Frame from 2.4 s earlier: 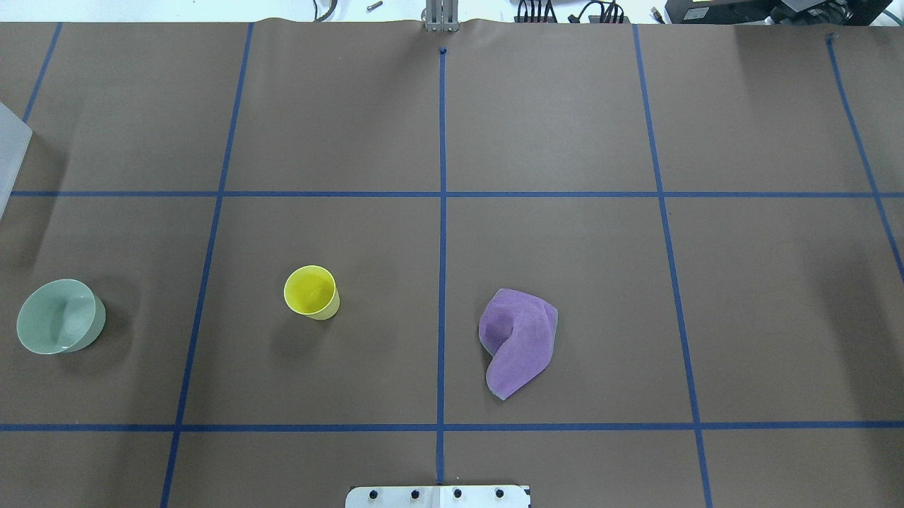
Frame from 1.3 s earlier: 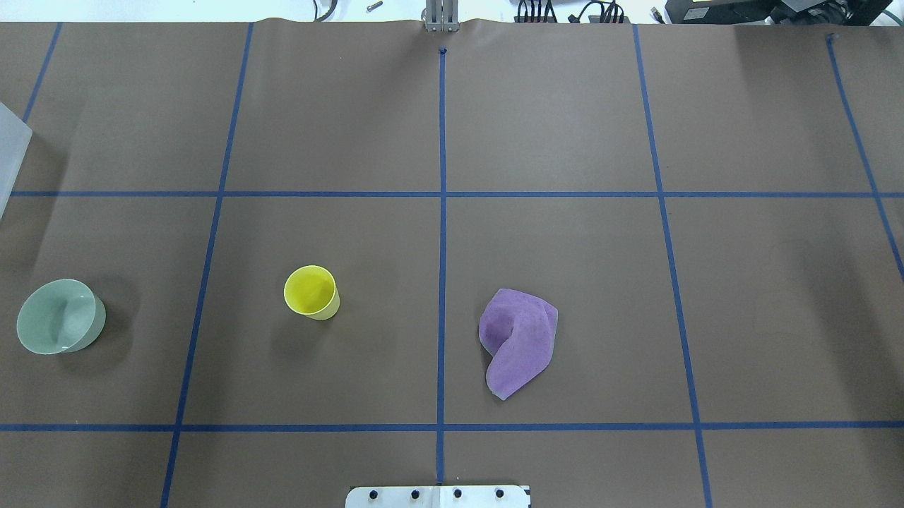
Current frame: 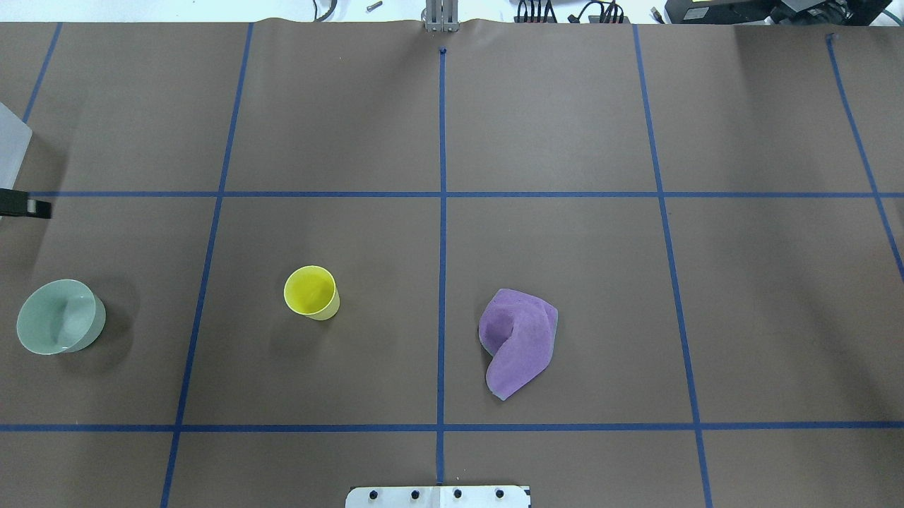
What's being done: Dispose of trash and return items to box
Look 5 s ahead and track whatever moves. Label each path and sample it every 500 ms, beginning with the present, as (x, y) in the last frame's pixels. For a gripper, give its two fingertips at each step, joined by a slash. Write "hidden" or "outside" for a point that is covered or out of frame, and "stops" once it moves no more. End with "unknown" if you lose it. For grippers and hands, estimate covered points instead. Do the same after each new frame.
yellow cup: (312, 292) (312, 292) (312, 292) (312, 292) (320, 292) (310, 271) (226, 222) (53, 182) hidden hidden hidden
left gripper: (51, 205)/(51, 216) (206, 228)/(206, 240) (285, 255)/(285, 270) (305, 283)/(305, 295) (309, 283)/(308, 294) (295, 260)/(294, 270) (206, 206)/(203, 216) outside outside outside outside

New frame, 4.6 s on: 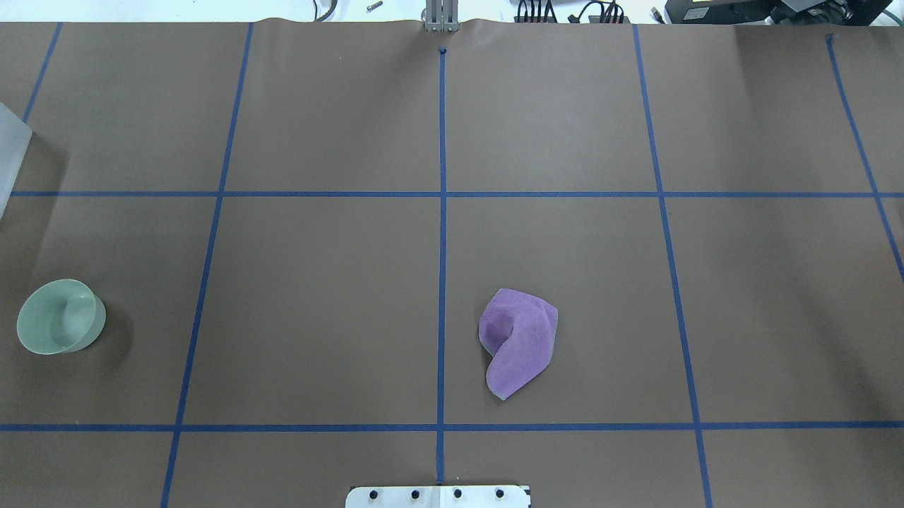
pale green bowl: (61, 316) (61, 316) (61, 316) (61, 316) (61, 316) (62, 316) (63, 315) (65, 315) (40, 292) (11, 265) hidden

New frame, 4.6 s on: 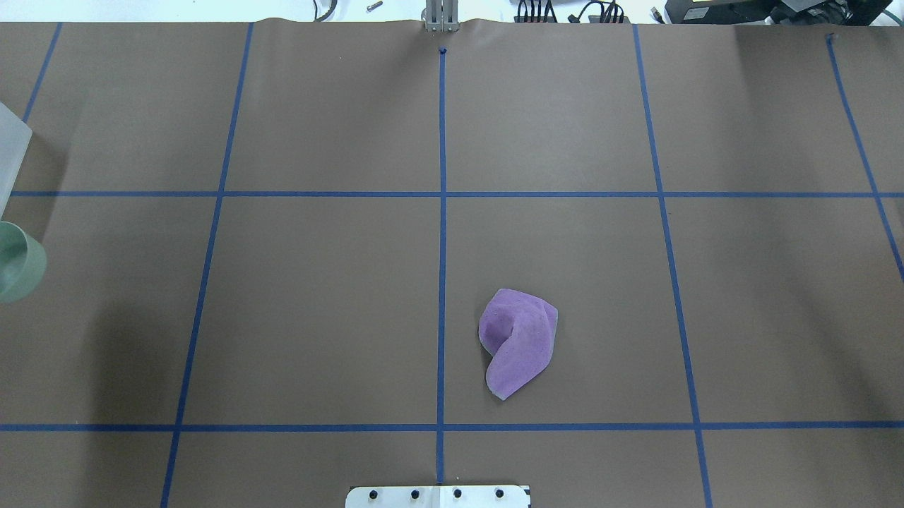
right gripper: outside outside outside outside outside outside outside outside outside (831, 166)/(830, 181) (685, 192)/(681, 210)

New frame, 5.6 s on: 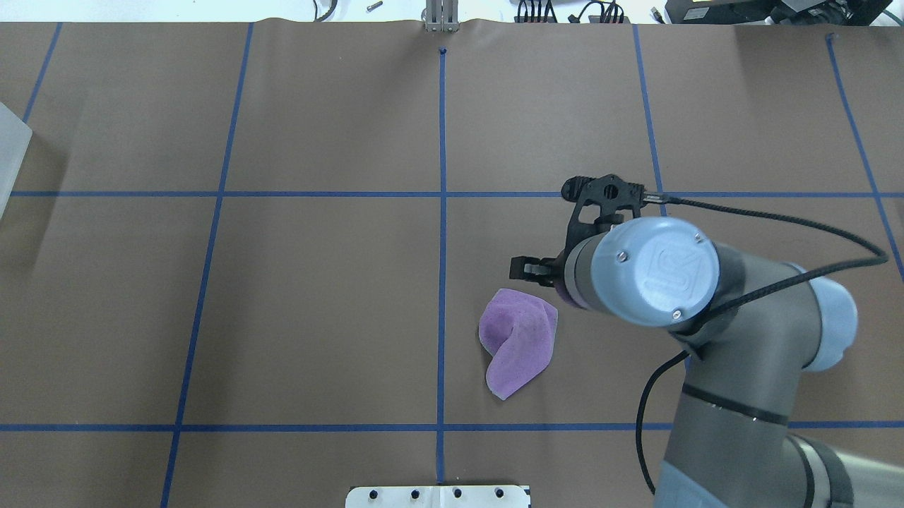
purple cloth: (518, 340) (518, 340) (518, 340) (526, 308) (569, 261) (711, 184) (855, 168) hidden hidden hidden hidden
right gripper: (514, 261)/(510, 275) (477, 314)/(475, 329) (477, 326)/(476, 339) (498, 287)/(497, 298) (560, 228)/(562, 239) (703, 134)/(708, 147) outside outside outside outside outside

